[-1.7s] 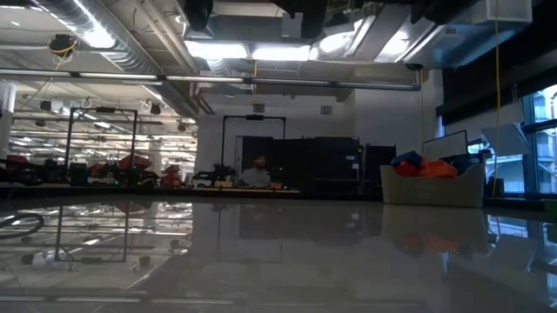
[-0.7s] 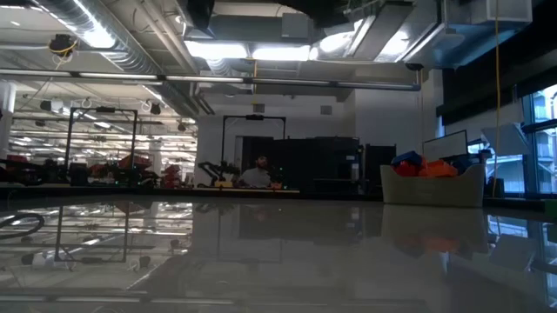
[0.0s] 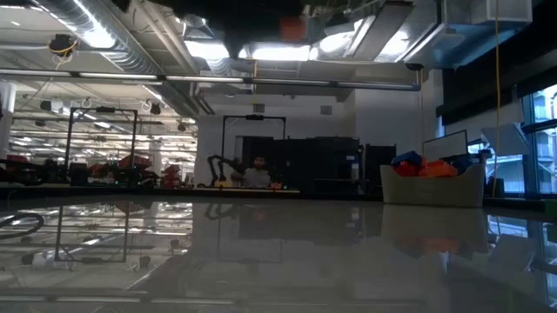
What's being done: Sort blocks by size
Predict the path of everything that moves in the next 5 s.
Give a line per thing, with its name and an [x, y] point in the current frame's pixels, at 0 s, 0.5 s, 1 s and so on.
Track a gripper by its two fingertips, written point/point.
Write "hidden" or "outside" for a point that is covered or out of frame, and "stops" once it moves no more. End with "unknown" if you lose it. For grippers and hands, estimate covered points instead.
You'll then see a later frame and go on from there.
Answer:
orange block: [293, 29] [385, 45] [510, 37] hidden hidden hidden hidden hidden hidden hidden hidden
robot's left gripper: [299, 26]/[301, 11] [382, 52]/[390, 39] [511, 29]/[536, 7] outside outside outside outside outside outside outside outside
robot's right gripper: outside [534, 30]/[505, 51] outside outside outside outside outside outside outside outside outside

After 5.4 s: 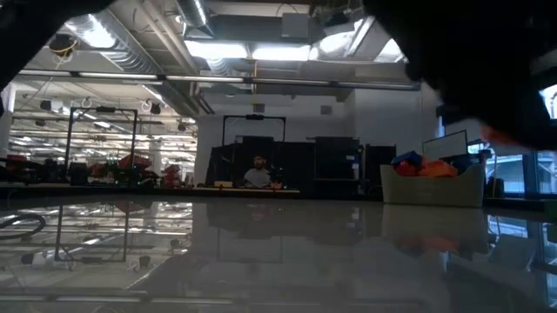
orange block: [513, 134] [467, 117] hidden hidden hidden hidden hidden hidden [276, 3] [299, 5] [306, 2]
robot's left gripper: [527, 134]/[540, 143] [468, 111]/[474, 122] [436, 40]/[439, 49] outside/[424, 4] outside outside [261, 2]/[259, 0] outside outside outside outside
robot's right gripper: outside outside outside outside outside/[498, 16] [443, 12]/[429, 55] outside/[355, 56] outside/[304, 2] outside/[294, 9] outside/[291, 21] outside/[289, 5]

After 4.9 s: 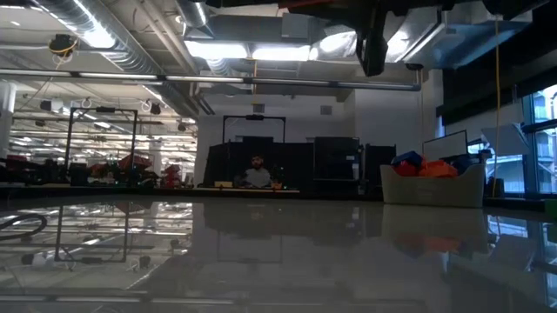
green block: [551, 210] [551, 210] [551, 210] [551, 210] [551, 210] [551, 210] [551, 210] [551, 210] [551, 210] [551, 210] [544, 187]
robot's left gripper: outside outside [258, 5]/outside [289, 64]/[279, 61] [302, 91]/[298, 93] [302, 92]/[297, 96] [301, 93]/[297, 96] [295, 106]/[288, 113] stops
robot's right gripper: outside/[289, 5] outside/[290, 8] outside outside outside outside outside outside/[541, 109] outside outside outside

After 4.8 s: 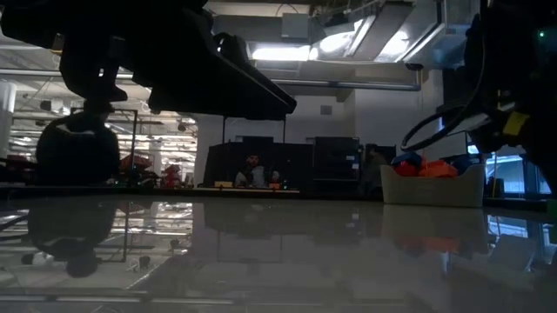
green block: [551, 210] [533, 153] hidden hidden hidden hidden hidden hidden hidden hidden hidden
robot's right gripper: outside [555, 168]/[546, 164] outside outside outside outside outside outside outside outside outside

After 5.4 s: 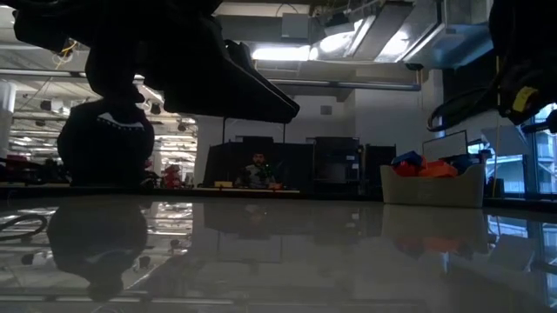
red block: hidden hidden hidden hidden [525, 210] [524, 209] [522, 209] [528, 174] hidden hidden hidden
robot's right gripper: outside outside outside [526, 201]/[545, 195] [522, 169]/[504, 170] [540, 205]/[502, 193] [538, 222]/[509, 211] [548, 197]/[529, 194] outside outside outside

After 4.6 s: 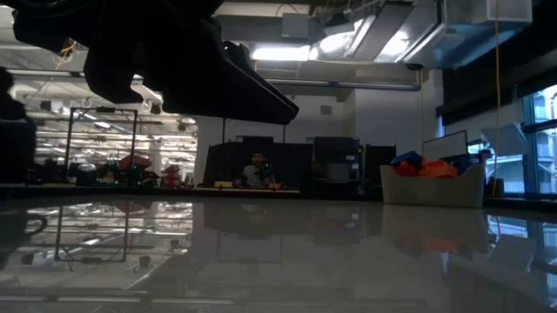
red block: hidden hidden hidden hidden hidden hidden hidden hidden [534, 210] [532, 208] [468, 204]
robot's right gripper: outside outside outside outside outside outside outside [548, 219]/outside [500, 216]/[524, 217] [495, 174]/[524, 170] [505, 218]/[539, 214]

